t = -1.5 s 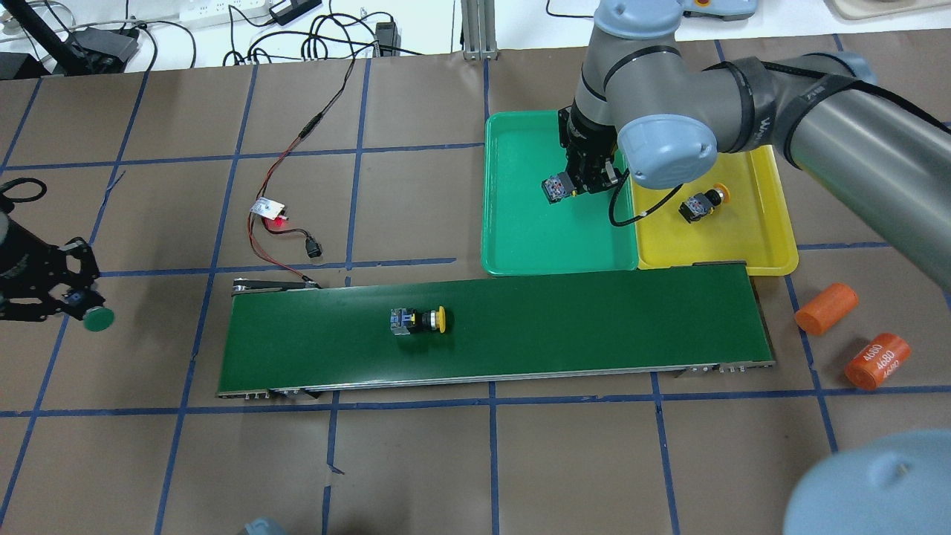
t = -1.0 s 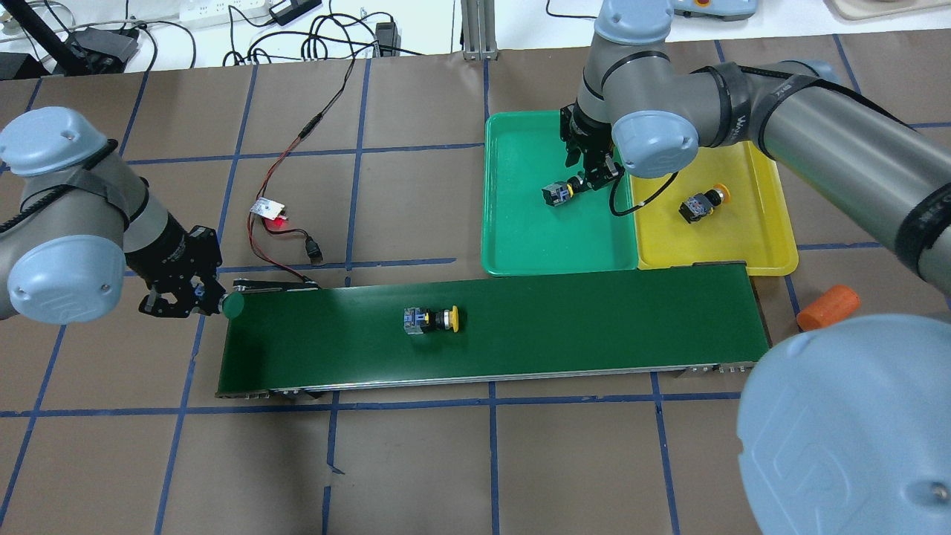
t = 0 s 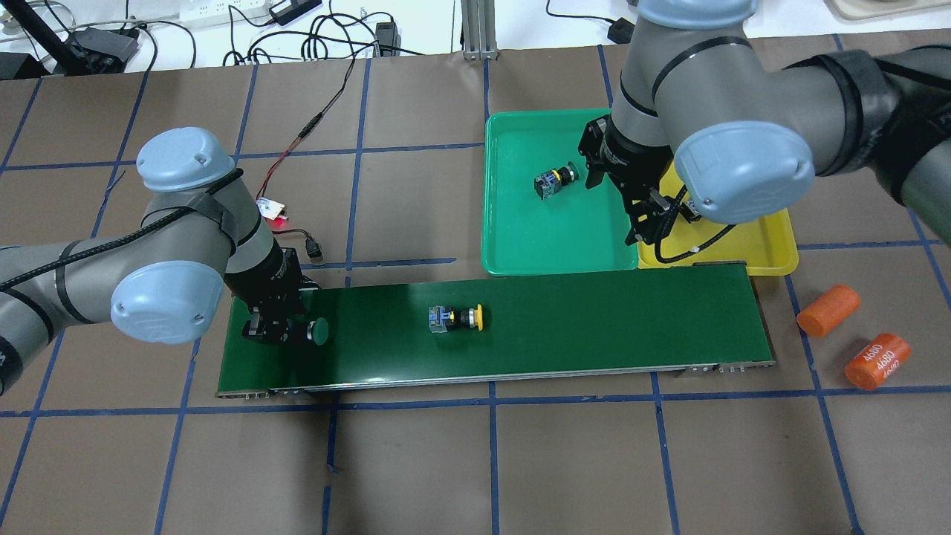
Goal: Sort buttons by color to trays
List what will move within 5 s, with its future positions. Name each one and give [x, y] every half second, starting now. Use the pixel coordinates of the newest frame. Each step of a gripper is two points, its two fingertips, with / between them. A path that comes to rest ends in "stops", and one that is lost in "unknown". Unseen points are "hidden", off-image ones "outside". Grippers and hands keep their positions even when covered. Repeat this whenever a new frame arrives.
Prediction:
yellow push button: [456, 318] [468, 317] [481, 317] [494, 316] [507, 315] [518, 309] [528, 302] [537, 294] [594, 220] [669, 194] [679, 187]
green push button: [302, 330] [313, 330] [325, 330] [337, 329] [350, 329] [362, 328] [375, 327] [387, 326] [401, 325] [411, 324] [424, 324]
robot's left gripper: [291, 339]/[299, 315] [290, 316]/[306, 261] [231, 254]/[284, 204] [175, 191]/[252, 175] [178, 206]/[255, 197] [180, 217]/[257, 211] [181, 191]/[257, 186] [189, 198]/[264, 191] [202, 205]/[275, 197] [217, 203]/[289, 201] [228, 198]/[300, 198]
robot's right gripper: [596, 186]/[631, 237] [599, 211]/[635, 263] [593, 230]/[629, 280] [566, 258]/[599, 309] [543, 270]/[573, 318] [534, 278]/[563, 325] [537, 290]/[561, 331] [546, 284]/[556, 301] [599, 205]/[611, 221] [681, 174]/[696, 187] [676, 158]/[706, 184]

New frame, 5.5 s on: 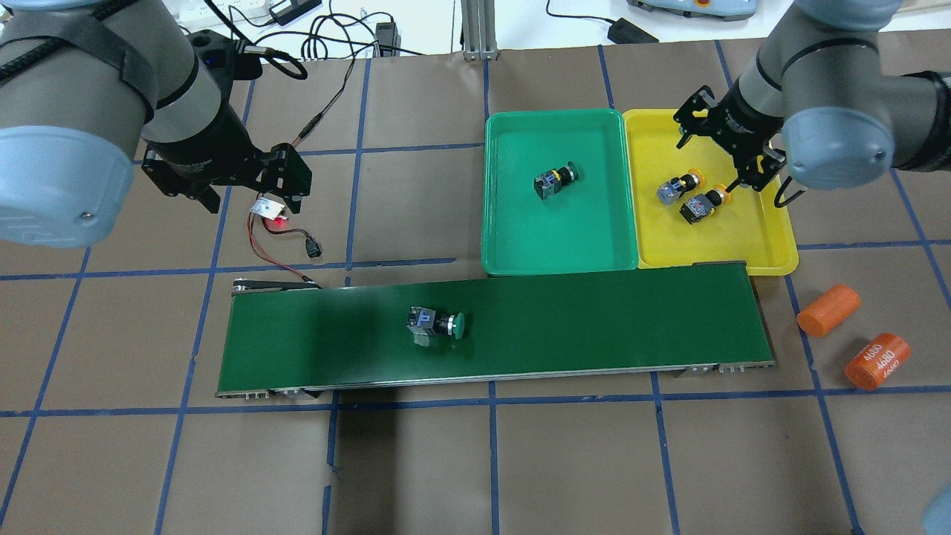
green push button: [437, 322] [449, 322] [461, 321] [473, 321] [484, 320] [496, 320] [507, 320] [519, 318] [530, 318] [541, 317] [553, 317]
robot's left gripper: [221, 206]/[295, 206] [232, 200]/[304, 199] [233, 189]/[306, 188] [244, 191]/[315, 194] [240, 188]/[313, 189] [214, 184]/[290, 187] [227, 189]/[301, 189] [234, 193]/[308, 193] [229, 190]/[303, 192] [221, 191]/[296, 195] [221, 194]/[296, 197]
robot's right gripper: [686, 145]/[730, 186] [684, 173]/[728, 228] [639, 220]/[679, 276] [631, 231]/[671, 285] [629, 247]/[660, 303] [613, 255]/[642, 309] [588, 267]/[618, 320] [575, 282]/[605, 334] [563, 294]/[591, 345] stops

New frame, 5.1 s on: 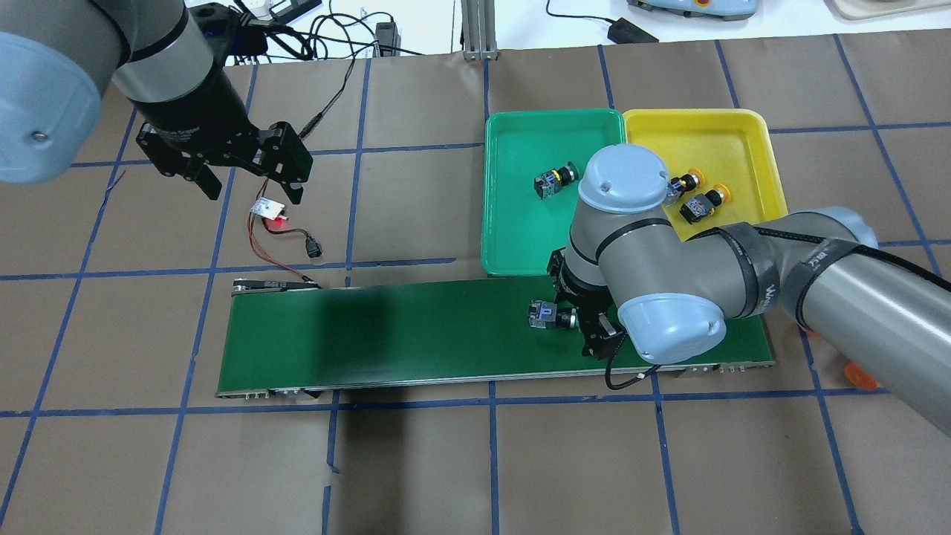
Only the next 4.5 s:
green push button: [556, 317] [560, 313] [573, 255] [587, 186] [579, 205] stops
robot's right gripper: [563, 300]/[589, 350] [571, 307]/[584, 329] [590, 241]/[603, 262] [596, 167]/[609, 187] [581, 159]/[606, 197] [608, 151]/[649, 196] [643, 182]/[718, 216] [650, 233]/[738, 243] [648, 241]/[734, 242] [656, 238]/[740, 234]

